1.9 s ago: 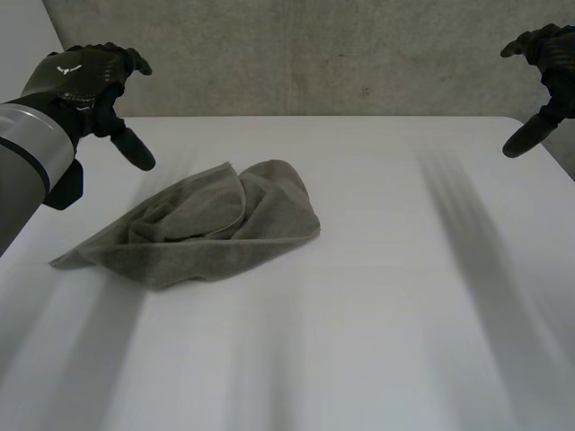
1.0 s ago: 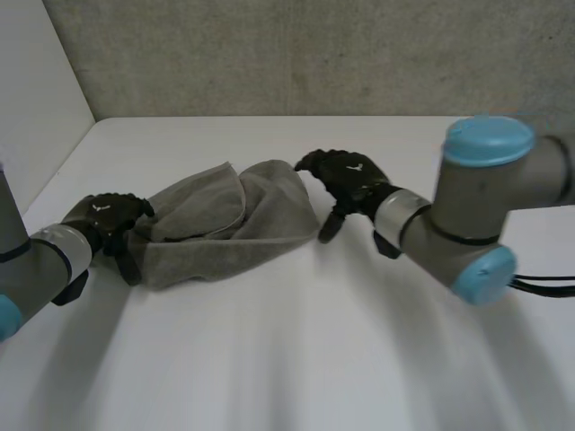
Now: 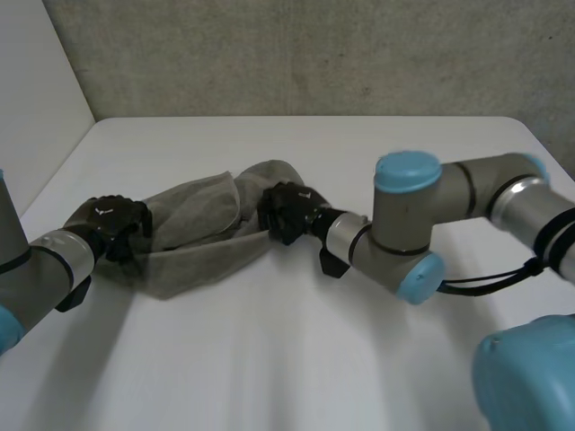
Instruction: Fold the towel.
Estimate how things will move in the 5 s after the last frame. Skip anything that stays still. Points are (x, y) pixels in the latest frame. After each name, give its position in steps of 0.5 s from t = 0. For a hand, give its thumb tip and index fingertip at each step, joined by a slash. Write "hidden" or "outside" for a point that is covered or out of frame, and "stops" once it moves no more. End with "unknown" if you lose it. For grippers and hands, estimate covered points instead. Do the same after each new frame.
gray towel: (205, 228) (247, 250) (270, 263) (268, 253) (270, 229) (271, 205) (290, 106) (264, 211) (255, 218) (252, 220) (251, 221)
left robot hand: (133, 273)/(147, 234) (175, 314)/(201, 260) (202, 343)/(233, 289) (203, 322)/(228, 286) (200, 257)/(218, 231) (196, 191)/(207, 176) outside (162, 259)/(175, 236) (153, 278)/(167, 255) (161, 296)/(172, 279) (164, 299)/(176, 281)
right robot hand: (276, 237)/(264, 227) (350, 249)/(339, 241) (397, 257)/(387, 249) (401, 241)/(391, 233) (403, 200)/(391, 190) (405, 158)/(391, 148) outside (395, 258)/(381, 232) (389, 259)/(358, 196) (361, 202)/(345, 155) (362, 201)/(354, 171)

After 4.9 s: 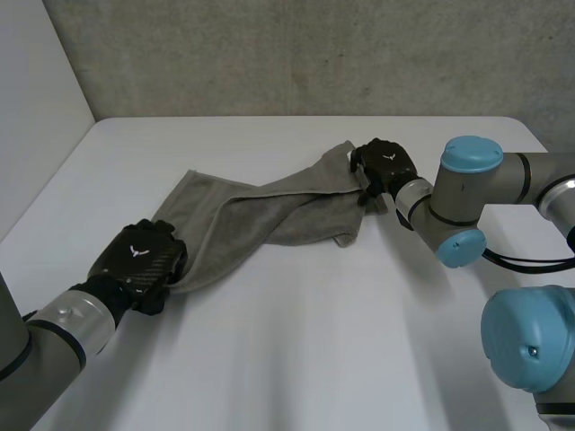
gray towel: (252, 221) (250, 223) (249, 224) (246, 227) (260, 237) (279, 250) (279, 250) (280, 249) (280, 249) (279, 250) (284, 252)
left robot hand: (164, 297)/(175, 279) (167, 304)/(177, 287) (168, 307)/(178, 290) (158, 299)/(169, 278) (155, 307)/(171, 278) (154, 319)/(175, 283) (157, 322)/(178, 280) (156, 321)/(178, 280) (157, 334)/(183, 277) (158, 344)/(185, 277) (159, 307)/(169, 288)
right robot hand: (361, 202)/(353, 170) (365, 195)/(356, 174) (360, 194)/(348, 174) (374, 198)/(360, 176) (407, 234)/(388, 201) (444, 278)/(419, 231) (449, 269)/(432, 231) (453, 254)/(440, 231) (454, 248)/(442, 232) (450, 251)/(438, 234) (452, 260)/(440, 242)

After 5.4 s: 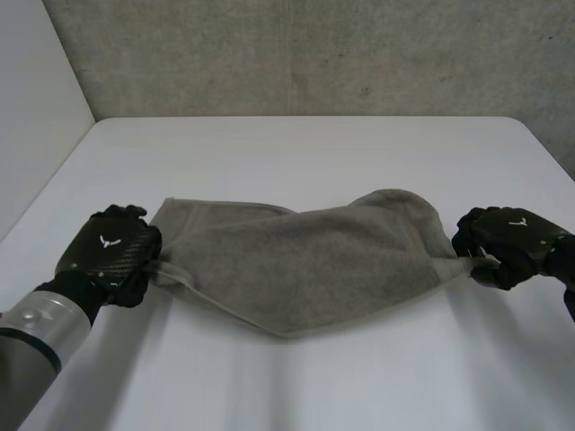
gray towel: (305, 260) (289, 243) (281, 245) (273, 246) (265, 247) (265, 247) (265, 247) (266, 245) (268, 220) (270, 162) (273, 105)
left robot hand: (146, 277)/(155, 258) (157, 213)/(166, 196) (151, 237)/(162, 216) (144, 262)/(158, 237) (137, 286)/(154, 258) (158, 294)/(168, 254) (179, 302)/(181, 250) (156, 293)/(158, 265) (143, 288)/(144, 274) outside outside
right robot hand: (475, 272)/(462, 256) (446, 216)/(433, 203) (444, 222)/(432, 208) (443, 228)/(431, 213) (441, 233)/(430, 217) (438, 239)/(428, 224) (436, 245)/(425, 230) (436, 245)/(426, 230) (437, 245)/(427, 230) outside outside

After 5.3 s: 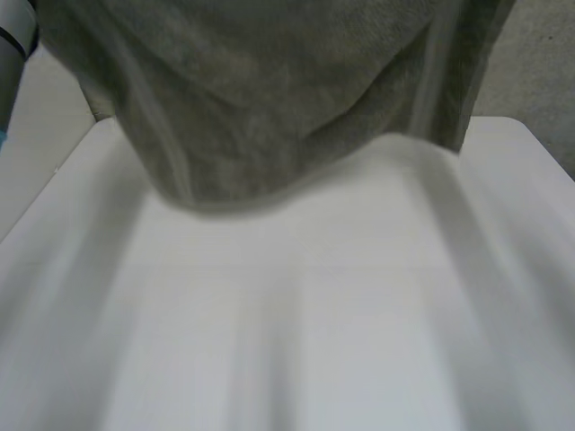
gray towel: (274, 70) (285, 146) (295, 222) (297, 252) (295, 250) (296, 251) (296, 251) (296, 251) (303, 252) (337, 256) (364, 260)
left robot hand: outside outside (137, 200)/(148, 190) (146, 213)/(156, 203) (150, 215)/(160, 202) (142, 216)/(153, 194) (138, 233)/(154, 172) (134, 250)/(149, 176) (143, 261)/(156, 188) (141, 262)/(153, 188) (139, 262)/(150, 189)
right robot hand: outside outside (497, 193)/(479, 173) (474, 206)/(456, 187) (459, 209)/(441, 189) (457, 212)/(437, 182) (459, 229)/(430, 170) (468, 268)/(438, 210) (483, 264)/(466, 245) (466, 217)/(449, 199) (452, 180)/(436, 162)

